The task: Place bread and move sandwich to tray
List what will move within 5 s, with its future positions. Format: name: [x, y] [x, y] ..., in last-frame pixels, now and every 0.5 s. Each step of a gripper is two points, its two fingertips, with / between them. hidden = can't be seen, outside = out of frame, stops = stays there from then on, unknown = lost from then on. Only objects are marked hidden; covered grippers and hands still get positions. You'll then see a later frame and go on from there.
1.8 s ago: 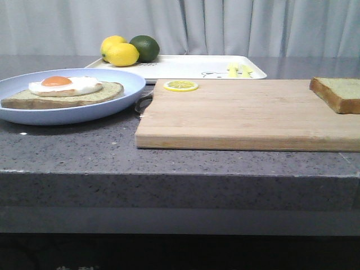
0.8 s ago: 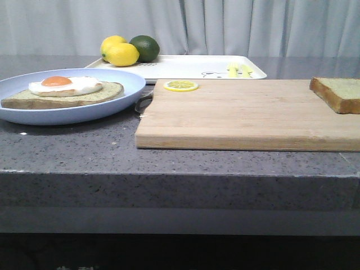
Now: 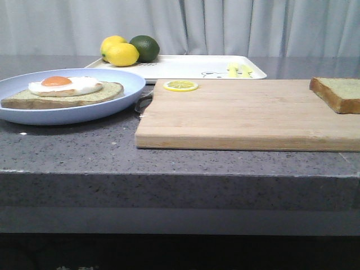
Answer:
plain bread slice: [348, 94] [348, 94] [348, 94] [348, 94] [348, 94] [347, 94] [346, 94] [344, 95] [327, 44] [199, 22] [90, 47]

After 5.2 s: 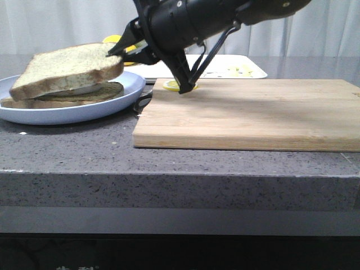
plain bread slice: [67, 71] [58, 75] [57, 76] [57, 78] [57, 78] [57, 78] [57, 78] [55, 78] [51, 74] [67, 63] [104, 53]
light blue plate: [63, 97] [63, 97] [63, 97] [63, 97] [63, 97] [63, 97] [63, 97] [61, 97] [57, 94] [73, 83] [110, 69]
bread slice with fried egg: [64, 93] [64, 93] [64, 93] [64, 93] [64, 93] [64, 93] [64, 93] [61, 94] [56, 91] [71, 81] [109, 67]
left gripper: outside outside outside outside outside outside [11, 75]/[0, 93] [8, 81]/[0, 95] [6, 83]/[0, 97] outside outside
right gripper: [107, 55]/[117, 60] [101, 53]/[114, 65] [123, 38]/[144, 60] outside outside outside outside outside outside outside outside

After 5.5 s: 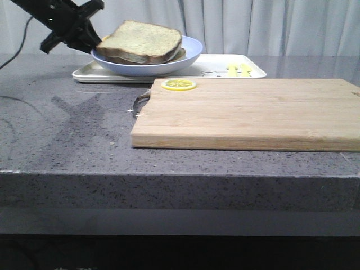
plain bread slice: [141, 43] [159, 43] [163, 44] [170, 50] stops
light blue plate: [147, 55] [167, 54] [170, 53] [174, 64] stops
bread slice with fried egg: [146, 55] [164, 55] [167, 56] [172, 62] stops
left gripper: [103, 47]/[94, 55] [122, 48]/[115, 57] [129, 47]/[120, 55] [135, 52]/[124, 61] [132, 32]/[122, 39] [129, 19]/[123, 24] outside outside outside outside outside

